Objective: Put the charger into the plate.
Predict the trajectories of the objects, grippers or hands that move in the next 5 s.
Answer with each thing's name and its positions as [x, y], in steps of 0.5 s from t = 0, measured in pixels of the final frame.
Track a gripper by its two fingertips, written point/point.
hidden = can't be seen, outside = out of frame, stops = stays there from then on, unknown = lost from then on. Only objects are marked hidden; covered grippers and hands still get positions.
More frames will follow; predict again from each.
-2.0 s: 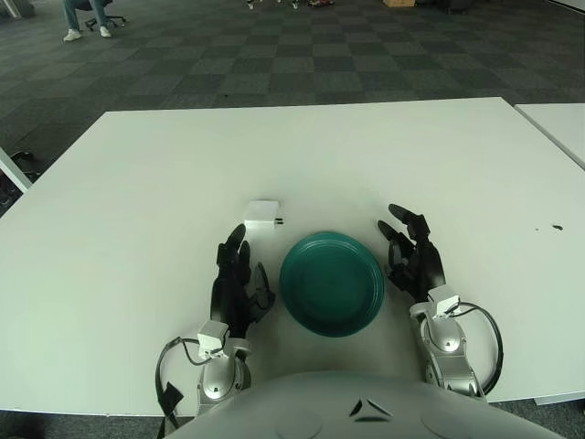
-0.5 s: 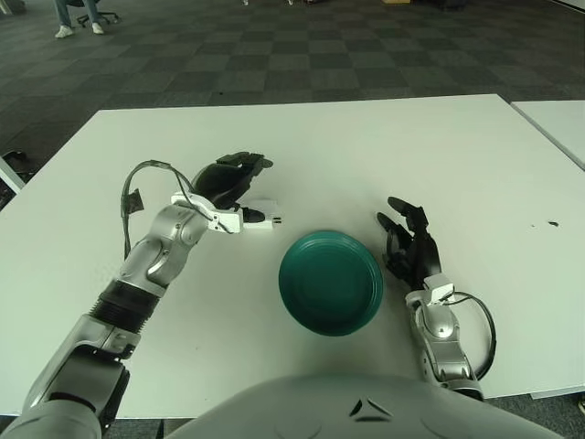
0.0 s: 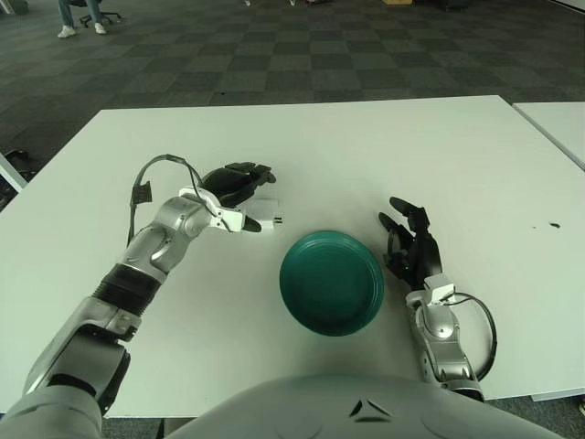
white charger: [262, 214] [262, 214] [262, 214] [262, 214] [264, 212] [264, 209] [263, 206] [260, 204] [258, 204] [253, 203] [249, 198]
left gripper: [261, 229]/[274, 179] [259, 234]/[275, 188] [266, 234]/[278, 190] [272, 233]/[282, 192] [276, 232]/[283, 191] [277, 229]/[283, 192] [275, 225]/[281, 194] [268, 224]/[280, 197] [261, 226]/[278, 202] [254, 225]/[273, 203] [248, 221]/[270, 198]

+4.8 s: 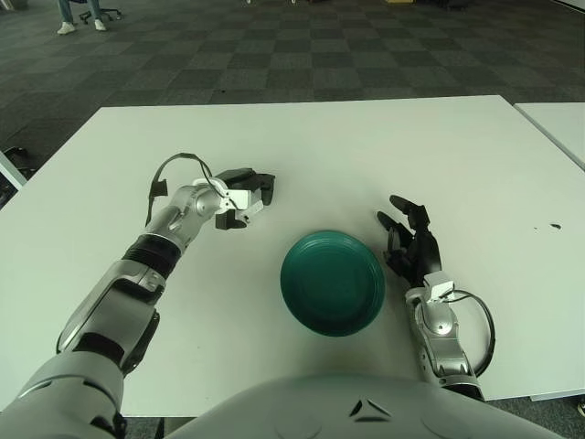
white charger: [247, 202] [252, 191] [267, 197] [287, 215] [308, 233] [323, 252] [327, 263] [326, 269] [326, 275] [327, 281] [327, 282]
left gripper: [246, 225]/[267, 204] [251, 214]/[273, 190] [265, 221]/[289, 196] [285, 240]/[312, 216] [305, 259]/[334, 235] [319, 277]/[350, 255] [322, 286]/[354, 266] [320, 291]/[353, 271] [326, 299]/[353, 270] [336, 308]/[355, 266] [333, 297]/[349, 255]

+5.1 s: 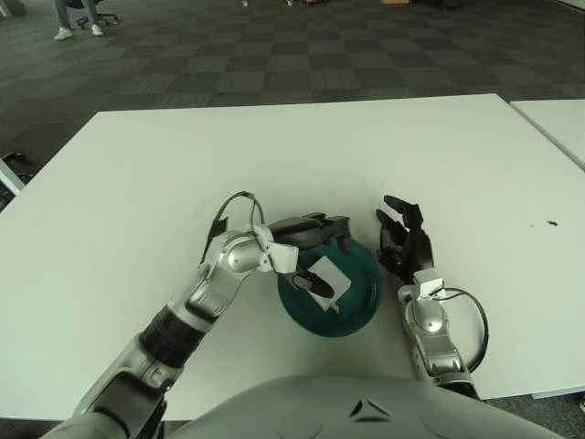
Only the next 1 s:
left gripper: [333, 294]/[347, 252] [310, 240]/[310, 204] [291, 240]/[280, 203]

